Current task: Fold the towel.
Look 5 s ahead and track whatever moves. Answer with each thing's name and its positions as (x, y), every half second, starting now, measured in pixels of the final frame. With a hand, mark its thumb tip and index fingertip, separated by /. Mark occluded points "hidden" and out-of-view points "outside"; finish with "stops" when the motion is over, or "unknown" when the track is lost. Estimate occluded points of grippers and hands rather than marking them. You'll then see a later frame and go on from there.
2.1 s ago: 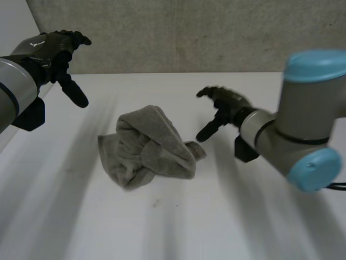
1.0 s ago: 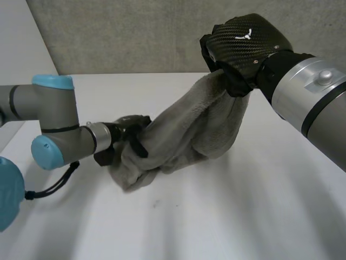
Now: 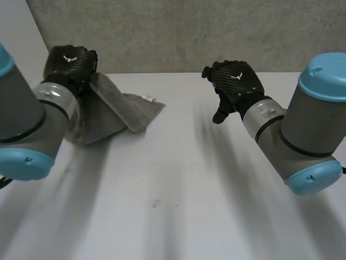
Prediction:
gray towel: (106, 110) (117, 108) (139, 125) (163, 107) (170, 93) (171, 114) (171, 138) stops
left robot hand: (90, 90)/(94, 77) (72, 69)/(79, 54) (74, 100)/(83, 84) (95, 92)/(99, 74) (99, 94)/(102, 79) (92, 139)/(98, 121) (79, 174)/(88, 146) (75, 172)/(86, 149) (75, 174)/(86, 150) (77, 168)/(87, 149) (72, 161)/(82, 142)
right robot hand: (216, 121)/(204, 76) (201, 115)/(195, 89) (218, 123)/(208, 106) (245, 69)/(234, 53) (236, 86)/(227, 74) (240, 142)/(231, 130) (259, 168)/(250, 153) (264, 166)/(256, 152) (263, 170)/(255, 156) stops

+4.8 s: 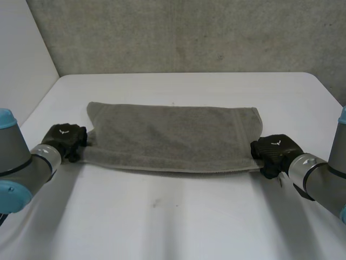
gray towel: (170, 139) (170, 140) (171, 141) (172, 140) (172, 140) (173, 139) (175, 156) (177, 173) (180, 170) (182, 160) (182, 156)
left robot hand: (76, 159)/(84, 146) (66, 162)/(77, 136) (70, 175)/(81, 153) (74, 170)/(83, 152) (77, 165)/(85, 150) (80, 160)/(88, 148) (69, 180)/(78, 169) (58, 200)/(69, 189) (70, 174)/(79, 164) (86, 144)/(94, 131) (87, 124)/(98, 93)
right robot hand: (262, 171)/(254, 158) (263, 172)/(255, 158) (262, 175)/(253, 160) (261, 176)/(253, 162) (261, 177)/(253, 163) (261, 179)/(252, 164) (277, 190)/(264, 176) (292, 202)/(276, 189) (283, 176)/(269, 166) (269, 149)/(258, 136) (283, 122)/(272, 92)

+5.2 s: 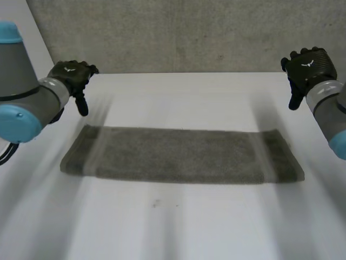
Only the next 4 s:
gray towel: (182, 155) (207, 159) (233, 163) (218, 162) (191, 165) (188, 166) (173, 168) (169, 170) (169, 170)
left robot hand: (84, 114)/(97, 72) (82, 135)/(96, 90) (80, 157)/(95, 108) (80, 158)/(95, 106) (103, 163)/(119, 112) (149, 185)/(163, 137) (117, 162)/(127, 107) (131, 169)/(135, 119) (145, 160)/(148, 112)
right robot hand: (293, 107)/(284, 68) outside outside (232, 131)/(219, 114) (169, 175)/(156, 157) (238, 170)/(228, 151) (172, 166)/(153, 138) (179, 180)/(160, 143) (209, 143)/(194, 98)

